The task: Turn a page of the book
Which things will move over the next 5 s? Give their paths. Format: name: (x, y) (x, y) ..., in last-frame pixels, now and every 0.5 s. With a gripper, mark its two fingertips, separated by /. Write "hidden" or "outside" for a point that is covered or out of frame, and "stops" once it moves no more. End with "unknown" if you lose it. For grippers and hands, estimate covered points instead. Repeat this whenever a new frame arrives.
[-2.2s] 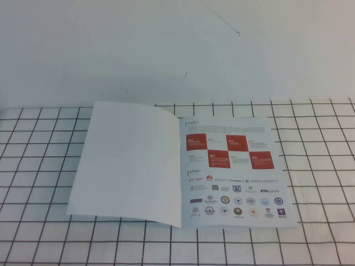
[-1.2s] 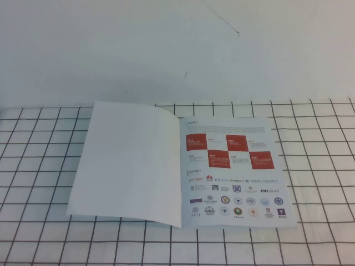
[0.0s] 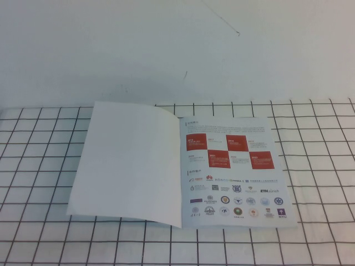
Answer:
robot's left gripper: outside outside outside outside (61, 176)/(61, 176) (110, 153)/(110, 153) (167, 156)/(167, 156) (189, 162)/(190, 162) (192, 180)/(192, 180) (191, 187)/(191, 187) (192, 176)/(192, 176)
robot's right gripper: outside outside outside outside outside outside (332, 181)/(332, 181) (297, 165)/(309, 164) (286, 173)/(298, 173) (278, 177)/(290, 177) (278, 178)/(290, 178)

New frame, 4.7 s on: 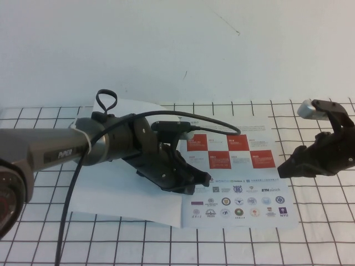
printed book page: (234, 171) (234, 170) (234, 170) (233, 170) (233, 170) (233, 170) (233, 170) (231, 163) (220, 150) (213, 142) (208, 135)
robot's left gripper: (191, 188)/(191, 188) (187, 158)/(187, 158) (159, 155)/(159, 156) (160, 172)/(160, 172) (160, 180)/(160, 180) stops
robot's right gripper: (278, 176)/(290, 176) (278, 179)/(289, 178) (277, 178)/(289, 178) (275, 174)/(286, 175) (276, 170)/(288, 170) (270, 169)/(283, 169) (268, 174)/(281, 175) (263, 167)/(275, 168) (246, 145)/(253, 147) (241, 131)/(245, 132) (227, 127)/(230, 127)

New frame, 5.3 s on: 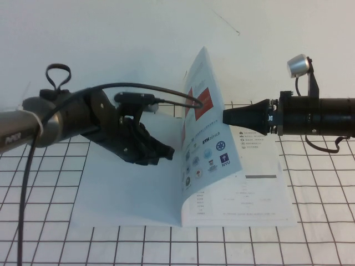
printed book page: (206, 132) (199, 132) (158, 137) (148, 148) (138, 159) (132, 165) stops
robot's left gripper: (159, 157)/(159, 157) (168, 101)/(168, 101) (250, 181)/(250, 181) (181, 152)/(181, 152) (148, 162)/(148, 162) (153, 159)/(153, 159) (141, 125)/(141, 125) (15, 181)/(15, 181) (24, 239)/(24, 239) (41, 251)/(41, 251) (41, 252)/(41, 252)
robot's right gripper: (224, 115)/(227, 114) (217, 122)/(220, 121) (209, 125)/(212, 124) (221, 120)/(225, 118) (270, 76)/(271, 74) outside outside outside outside outside outside

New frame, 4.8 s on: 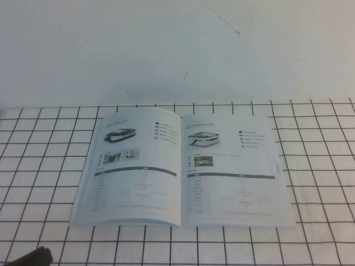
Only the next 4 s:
robot's left gripper: (41, 252)/(41, 252) (13, 253)/(13, 253) outside stops

